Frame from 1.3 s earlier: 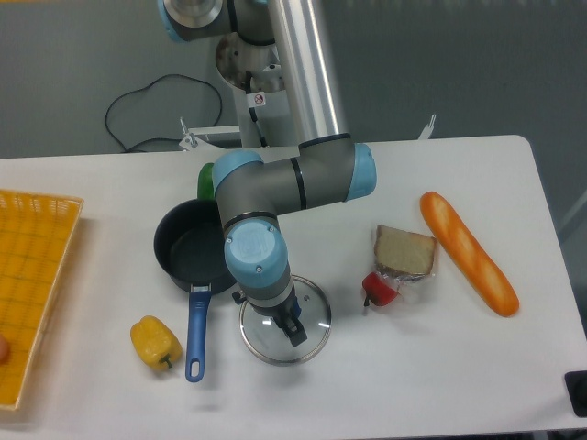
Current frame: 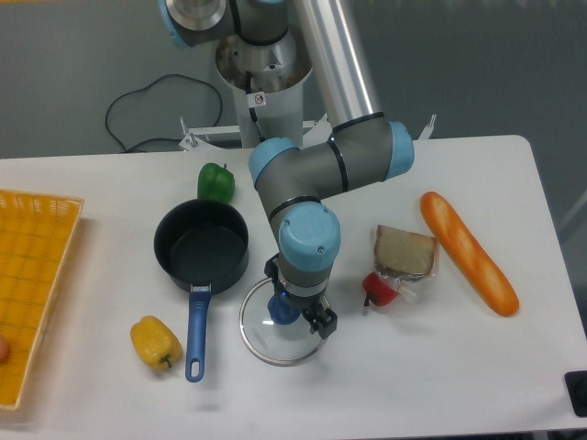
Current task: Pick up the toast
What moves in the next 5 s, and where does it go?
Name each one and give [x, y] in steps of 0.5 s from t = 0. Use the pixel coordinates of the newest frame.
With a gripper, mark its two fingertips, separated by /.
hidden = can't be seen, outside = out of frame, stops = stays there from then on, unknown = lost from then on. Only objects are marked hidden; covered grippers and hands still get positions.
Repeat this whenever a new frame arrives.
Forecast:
gripper: [315, 331]/[281, 295] [310, 339]/[276, 303] [329, 336]/[289, 304] [401, 299]/[350, 284] [427, 292]/[375, 283] [441, 292]/[390, 285] [433, 296]/[384, 289] [424, 299]/[390, 294] [409, 298]/[393, 295] [405, 297]/[398, 296] [392, 290]/[388, 289]

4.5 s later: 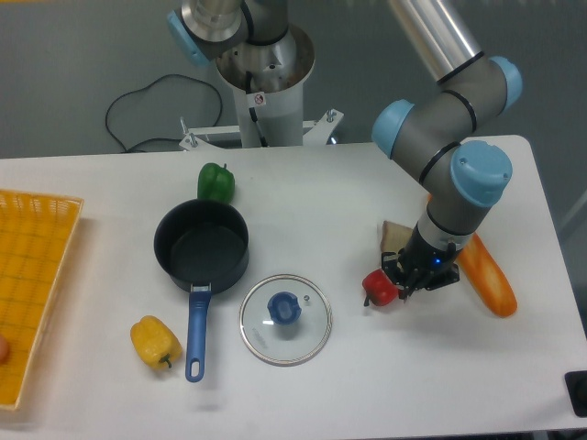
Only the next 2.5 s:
toast slice in clear wrap: [411, 249] [413, 251] [404, 242] [376, 240] [343, 246] [315, 248]
gripper: [405, 297]/[398, 296] [392, 290]/[388, 289] [374, 264]/[371, 263] [334, 249]/[332, 248] [305, 245]/[304, 244] [256, 250]/[256, 250]

